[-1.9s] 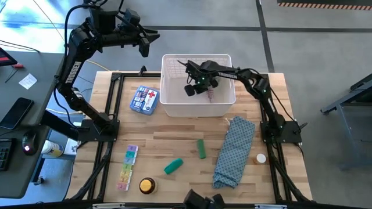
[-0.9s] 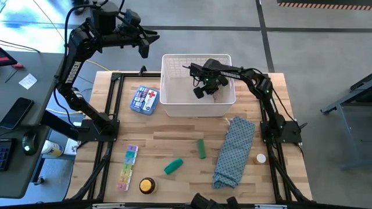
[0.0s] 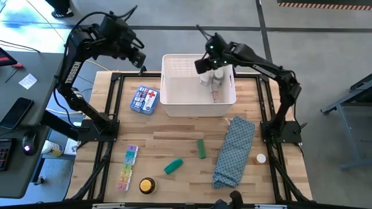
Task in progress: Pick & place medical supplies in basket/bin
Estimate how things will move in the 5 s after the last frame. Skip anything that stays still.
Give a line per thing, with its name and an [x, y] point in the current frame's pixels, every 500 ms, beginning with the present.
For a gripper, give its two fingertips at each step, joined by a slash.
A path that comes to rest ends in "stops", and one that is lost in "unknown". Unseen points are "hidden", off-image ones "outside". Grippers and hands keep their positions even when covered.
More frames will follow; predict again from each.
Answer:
blue first aid kit: [145, 100] [145, 100] [145, 100] [145, 100] [145, 100] [145, 100] [145, 101] [143, 110] [142, 118] [141, 127] [141, 136]
robot's left gripper: [137, 52]/[142, 55] [138, 78]/[142, 80] [134, 109]/[138, 111] [131, 109]/[136, 110] [130, 92]/[140, 91] [132, 97]/[143, 97] [133, 94]/[145, 95] [132, 97]/[142, 100] [132, 109]/[140, 114] [129, 128]/[137, 133] [129, 139]/[137, 144]
robot's right gripper: [203, 66]/[203, 66] [198, 69]/[198, 69] [204, 73]/[204, 73] [218, 70]/[218, 70] [220, 69]/[220, 69] [221, 63]/[221, 63] [215, 61]/[215, 61] [212, 65]/[212, 64] [212, 70]/[212, 70] [216, 74]/[216, 74] [216, 77]/[216, 77]

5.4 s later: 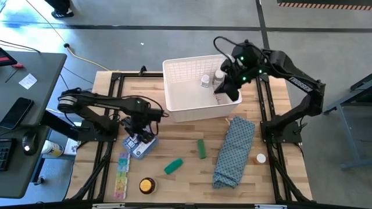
blue first aid kit: [140, 143] [140, 143] [149, 145] [154, 146] [156, 147] [159, 150] [160, 151] [160, 151] [160, 151] [157, 150] [155, 150]
robot's left gripper: [132, 138]/[140, 144] [123, 131]/[131, 137] [138, 141]/[145, 145] [140, 143]/[146, 147] [144, 138]/[148, 144] [148, 149]/[151, 153] [152, 153]/[155, 157] [152, 150]/[156, 154] [153, 150]/[157, 153] [153, 150]/[158, 152] [151, 152]/[156, 154]
robot's right gripper: [214, 94]/[214, 93] [195, 113]/[196, 109] [184, 137]/[190, 133] [175, 146]/[182, 144] [169, 151]/[175, 151] [173, 162]/[180, 161] [171, 160]/[178, 160] [176, 153]/[181, 154] [174, 150]/[179, 151] [171, 145]/[175, 146] [166, 143]/[171, 144]

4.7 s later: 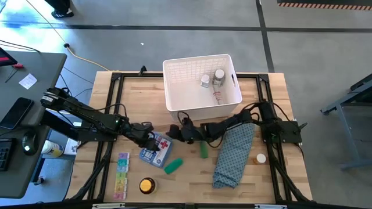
blue first aid kit: [156, 150] [155, 150] [156, 150] [158, 151] [162, 152] [163, 151] [163, 152] [171, 130] [179, 108] [187, 85] [188, 90]
green rectangular bar: [203, 149] [208, 148] [211, 148] stops
robot's left gripper: [155, 149]/[160, 151] [143, 151]/[149, 154] [137, 145]/[145, 146] [144, 143]/[152, 143] [151, 148]/[158, 147] [151, 147]/[159, 147] [150, 149]/[158, 149] [150, 149]/[155, 150] [150, 127]/[149, 126] [156, 111]/[157, 111] [171, 102]/[175, 106]
robot's right gripper: [166, 135]/[171, 137] [170, 150]/[175, 151] [172, 147]/[181, 149] [170, 145]/[178, 147] [166, 146]/[175, 148] [161, 143]/[168, 145] [163, 146]/[167, 146] [163, 141]/[166, 140] [175, 122]/[178, 121] [191, 77]/[192, 77] [194, 74]/[197, 73]

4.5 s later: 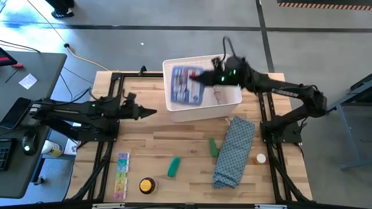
blue first aid kit: [187, 85] [188, 90] [189, 94] [187, 98] [186, 100] stops
robot's left gripper: [156, 111]/[157, 111] [171, 102]/[175, 106] [161, 71]/[169, 78] [160, 65]/[167, 71] [160, 65]/[167, 71] [160, 65]/[168, 72] [161, 66]/[168, 73] stops
robot's right gripper: [191, 77]/[192, 77] [194, 74]/[197, 73] [187, 88]/[191, 88] [185, 92]/[190, 92] [183, 96]/[189, 95] [183, 97]/[190, 97] [189, 100]/[197, 98] [189, 99]/[197, 97] [185, 97]/[193, 97] [187, 92]/[194, 91] [196, 93]/[196, 92]

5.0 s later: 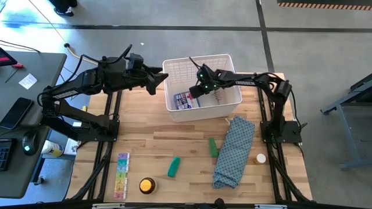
robot's left gripper: [162, 68]/[169, 74] [162, 69]/[169, 74] [162, 68]/[169, 75] [162, 68]/[169, 74] [162, 67]/[169, 73] [141, 86]/[150, 90] [128, 128]/[139, 131] [119, 158]/[131, 159] [118, 168]/[130, 169] [114, 174]/[125, 175] [116, 175]/[128, 176]
robot's right gripper: [196, 93]/[196, 92] [197, 98]/[197, 98] [194, 105]/[194, 105] [192, 98]/[192, 98] [201, 94]/[201, 94] [199, 90]/[199, 90] [204, 78]/[204, 78] [209, 78]/[210, 77] [209, 81]/[210, 78] stops

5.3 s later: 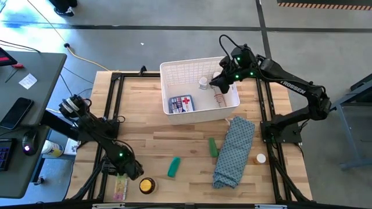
rainbow pill organizer: [121, 176] [135, 173] [140, 163] [142, 158] [143, 159] [144, 159] stops
robot's left gripper: [118, 173]/[129, 174] [132, 168]/[142, 170] [139, 156]/[149, 159] [137, 156]/[147, 158] [138, 157]/[149, 159] [138, 157]/[150, 160] [139, 158]/[149, 161] [142, 153]/[146, 154] [138, 152]/[149, 154] [139, 157]/[153, 159] [142, 158]/[153, 160]

